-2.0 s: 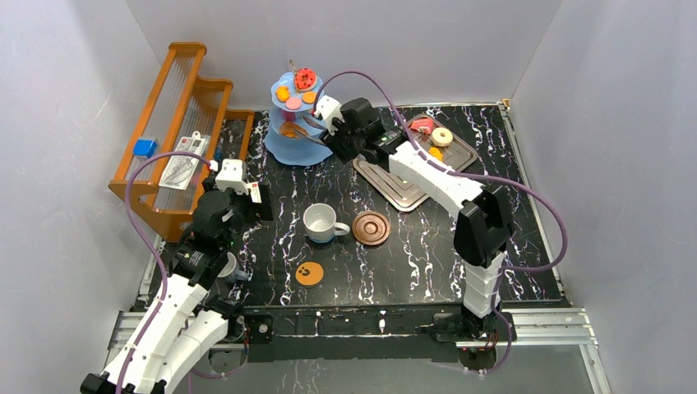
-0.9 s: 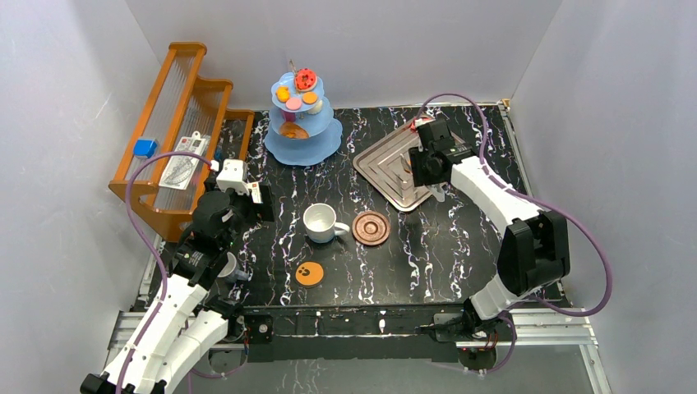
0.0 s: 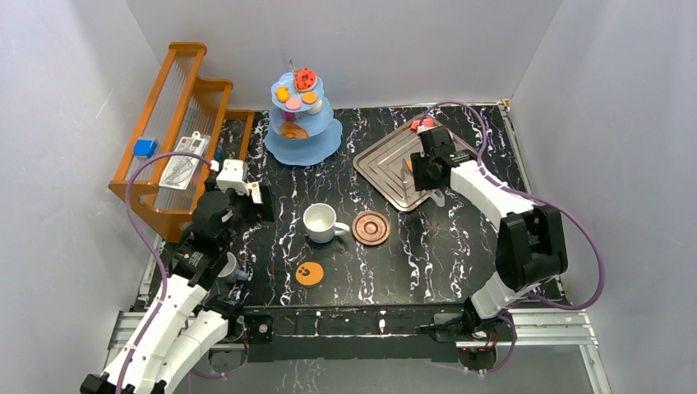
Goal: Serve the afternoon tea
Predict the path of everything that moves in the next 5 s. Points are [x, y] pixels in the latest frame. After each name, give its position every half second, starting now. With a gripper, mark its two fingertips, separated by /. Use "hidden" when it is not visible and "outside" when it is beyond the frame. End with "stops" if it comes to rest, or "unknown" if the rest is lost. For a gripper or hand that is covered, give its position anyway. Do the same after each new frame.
metal tongs: [424, 183] [424, 187] [424, 184] [412, 165] [374, 144] [341, 142] [336, 140] [336, 140] [338, 141] [368, 137] [423, 155]
round brown cookie: [411, 167] [411, 167] [411, 167] [398, 146] [356, 121] [321, 122] [316, 121] stops
robot's right gripper: [420, 187]/[435, 184] [420, 189]/[433, 187] [421, 187]/[433, 185] [410, 171]/[423, 170] [368, 149]/[381, 145] [338, 146]/[350, 141] [334, 143]/[345, 138] [332, 143]/[345, 139] [333, 145]/[346, 140] [367, 142]/[380, 137] [421, 160]/[435, 158]

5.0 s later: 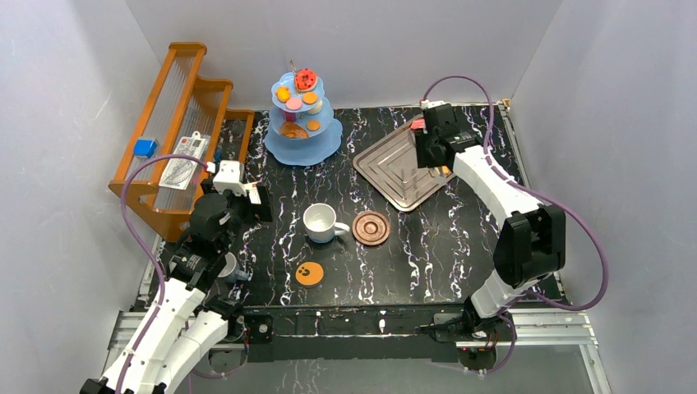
metal tongs: [427, 157] [441, 164] [442, 168] [441, 171] [439, 171] [429, 171] [412, 165] [386, 144] [367, 137] [349, 134] [345, 134]
orange fish-shaped pastry: hidden [435, 155] [435, 155] [433, 154] [430, 154] [418, 154] [399, 148] [367, 121] [347, 115] [329, 113] [326, 116]
robot's right gripper: [423, 161]/[438, 160] [440, 170]/[455, 169] [440, 173]/[455, 173] [438, 175]/[452, 175] [434, 175]/[447, 175] [425, 176]/[438, 175] [407, 168]/[420, 166] [383, 149]/[396, 145] [354, 138]/[366, 134] [342, 139]/[355, 135] [342, 139]/[355, 135]

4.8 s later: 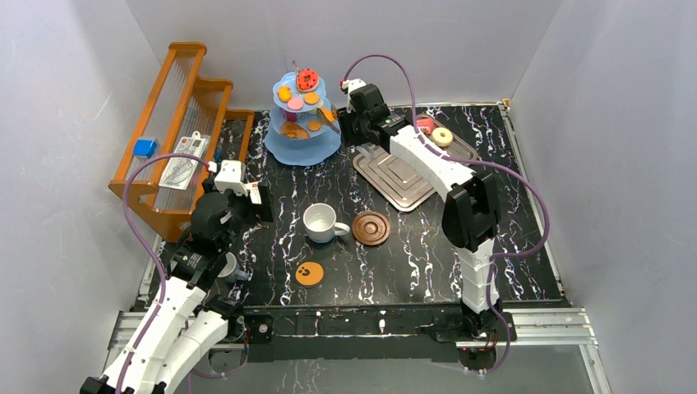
metal tongs: [345, 134] [344, 134] [355, 137] [369, 143] [412, 169] [437, 185] [441, 188] [436, 185] [433, 178] [430, 168] [429, 165]
robot's right gripper: [343, 140]/[355, 136] [342, 140]/[355, 136] [345, 137]/[358, 133] [367, 149]/[380, 145] [414, 182]/[428, 180] [441, 188]/[456, 189] [437, 192]/[453, 195] [431, 187]/[447, 190] [429, 181]/[444, 183] [426, 172]/[442, 174] [426, 170]/[441, 172]

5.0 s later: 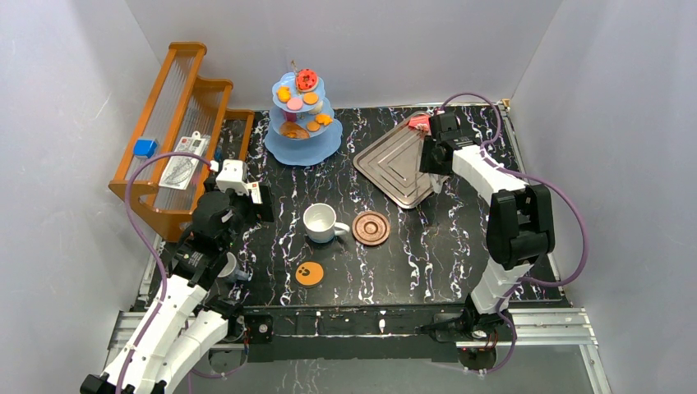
metal tongs: [429, 165] [430, 170] [418, 169] [406, 167] [386, 159] [364, 151] [350, 148] [341, 147] [333, 147] [334, 146] [351, 143]
rectangular yellow biscuit: hidden hidden hidden hidden [374, 141] [351, 133] [338, 131] hidden hidden hidden hidden
robot's right gripper: [426, 170]/[441, 172] [427, 174]/[440, 175] [416, 171]/[428, 170] [404, 172]/[416, 171] [381, 158]/[393, 157] [358, 157]/[369, 156] [343, 151]/[354, 150] [335, 151]/[345, 150] [324, 143]/[334, 143] [326, 145]/[337, 145] [344, 146]/[356, 144]

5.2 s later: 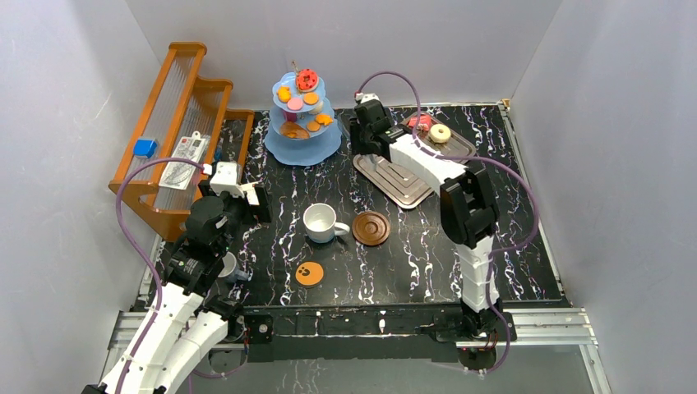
metal tongs: [357, 141] [412, 139] [428, 144] [438, 151] [439, 152] [439, 151] [440, 151] [442, 150] [440, 150] [415, 151] [367, 161]
cream glazed donut: [440, 133] hidden hidden hidden hidden hidden hidden [440, 133] [436, 131] [406, 129] [349, 136]
robot's right gripper: [355, 148]/[367, 146] [410, 143]/[424, 142] [438, 155]/[453, 155] [437, 158]/[454, 159] [437, 160]/[454, 162] [436, 159]/[453, 160] [437, 157]/[453, 158] [438, 158]/[453, 160] [440, 160]/[455, 161] [412, 158]/[427, 158] [363, 171]/[377, 168]

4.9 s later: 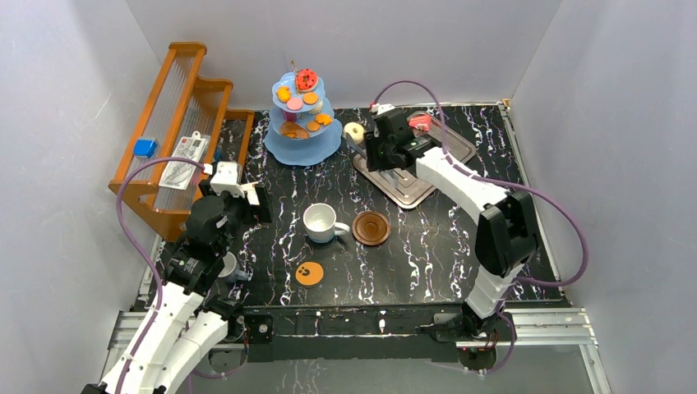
metal tongs: [371, 159] [350, 170] [334, 170] [321, 170] [319, 169] [332, 169] [368, 162] [413, 148] [429, 141] stops
cream glazed donut: [354, 133] [331, 147] [314, 148] [299, 148] stops
robot's right gripper: [369, 164]/[384, 162] [348, 176]/[362, 172] [334, 171]/[347, 167] [317, 174]/[330, 170] [316, 172]/[331, 165] [325, 173]/[339, 165] [353, 175]/[368, 168] [407, 151]/[424, 149] [426, 146]/[442, 147] [427, 135]/[443, 138] [425, 141]/[438, 143]

